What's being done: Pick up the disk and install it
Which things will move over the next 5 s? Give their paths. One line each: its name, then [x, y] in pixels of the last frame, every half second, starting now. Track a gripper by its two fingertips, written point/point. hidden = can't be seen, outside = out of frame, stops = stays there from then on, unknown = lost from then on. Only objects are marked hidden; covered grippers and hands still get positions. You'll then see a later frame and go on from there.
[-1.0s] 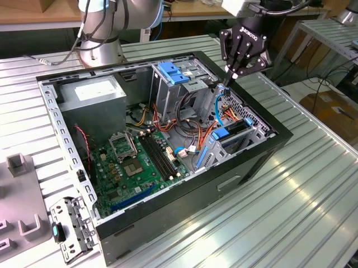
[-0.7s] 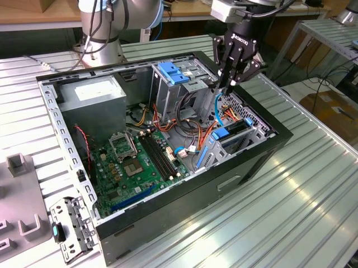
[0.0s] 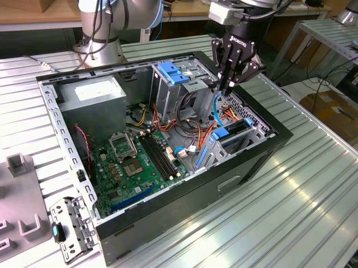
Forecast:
blue SATA cable: [215, 106] [215, 107] [215, 108] [215, 109] [215, 109] [215, 110] [216, 110] [216, 110] stops
gripper: [222, 89]/[228, 94] [225, 93]/[225, 93] [223, 94]/[228, 97] [226, 97]/[228, 99] [224, 98]/[226, 100] [225, 102]/[227, 103] [230, 107]/[232, 108] [229, 108]/[231, 109] [230, 111]/[232, 112] [233, 114]/[235, 116] [234, 117]/[236, 119]

